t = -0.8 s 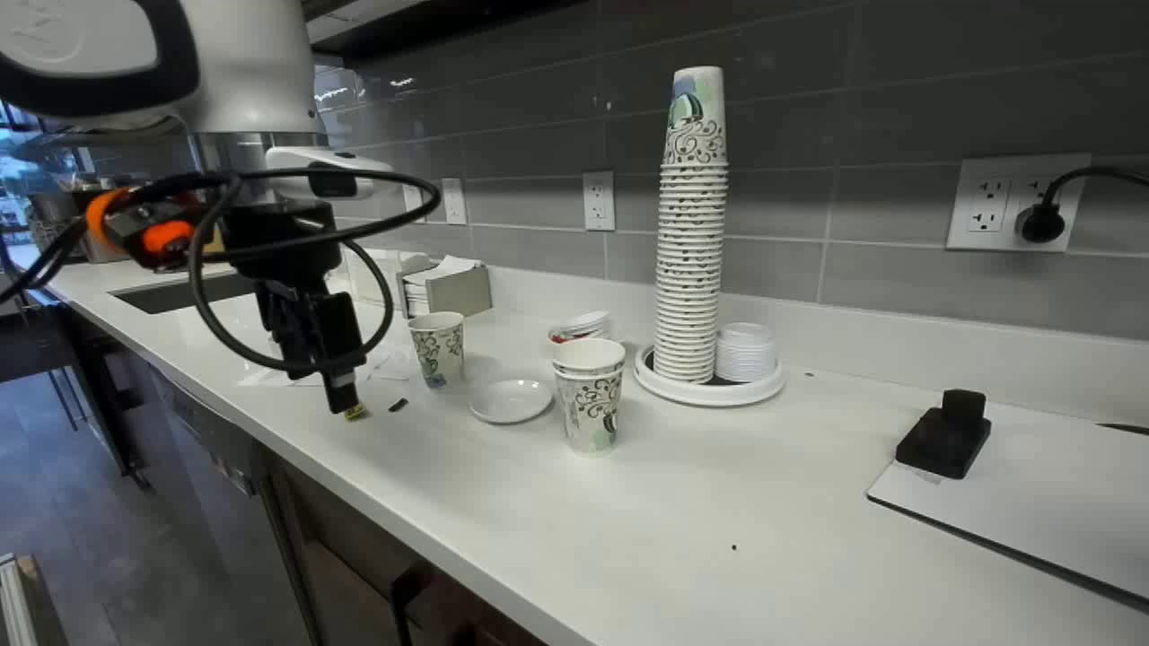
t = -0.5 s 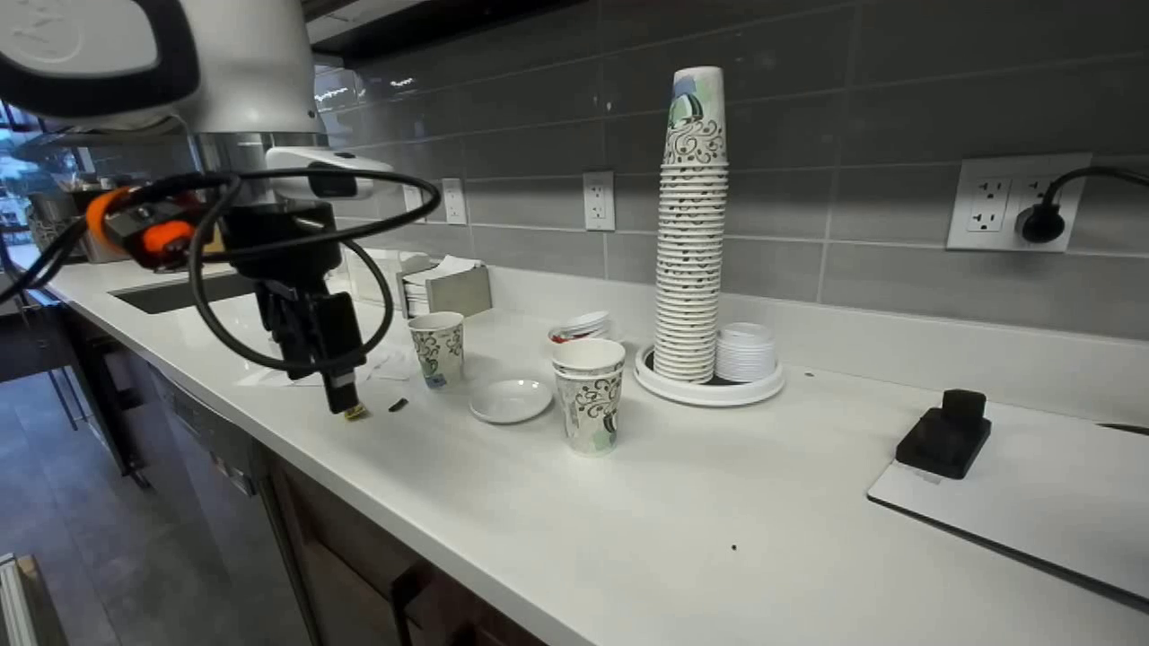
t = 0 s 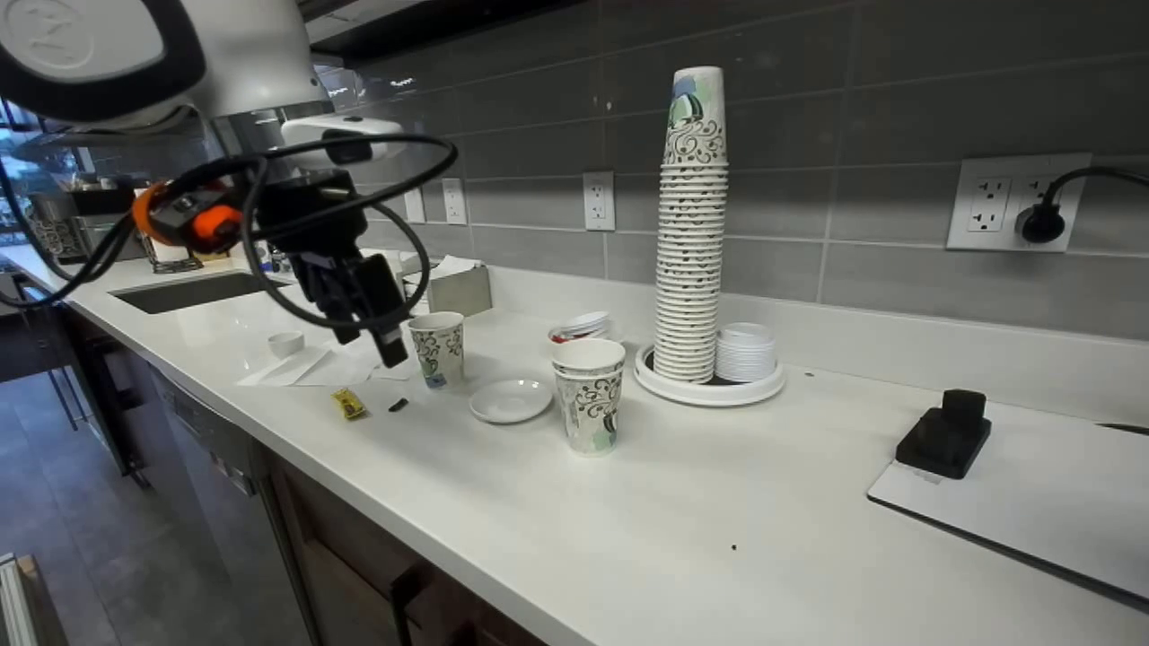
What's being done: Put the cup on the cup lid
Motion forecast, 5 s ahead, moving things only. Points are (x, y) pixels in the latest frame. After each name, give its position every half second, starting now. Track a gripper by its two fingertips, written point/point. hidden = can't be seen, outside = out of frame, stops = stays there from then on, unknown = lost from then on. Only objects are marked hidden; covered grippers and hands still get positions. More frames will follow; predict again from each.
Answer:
patterned double paper cup: (589, 395) (589, 395) (589, 395) (589, 395) (589, 395) (592, 392) (596, 388) (578, 361) (501, 339) (454, 327) (453, 332)
gripper: (397, 361)/(354, 341) (462, 307)/(411, 307) (511, 305)/(459, 309) (533, 308)/(480, 314) (585, 335)/(529, 342) (606, 373)/(565, 374) (585, 371)/(576, 370) (554, 337)/(551, 337) (456, 311)/(453, 310) (428, 306)/(425, 306) (433, 321)/(430, 321)

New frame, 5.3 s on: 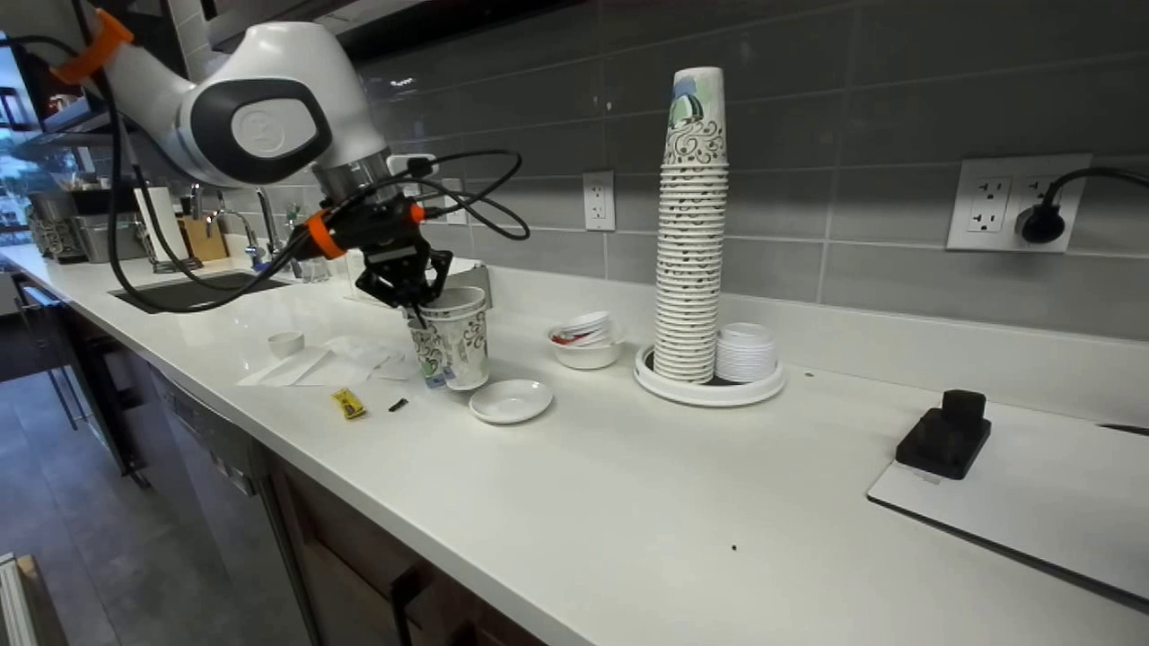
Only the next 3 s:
patterned double paper cup: (458, 337) (480, 342) (494, 349) (503, 358) stops
gripper: (433, 325)/(430, 326) (455, 327)/(452, 328) (469, 332)/(466, 333) (481, 341)/(478, 341) stops

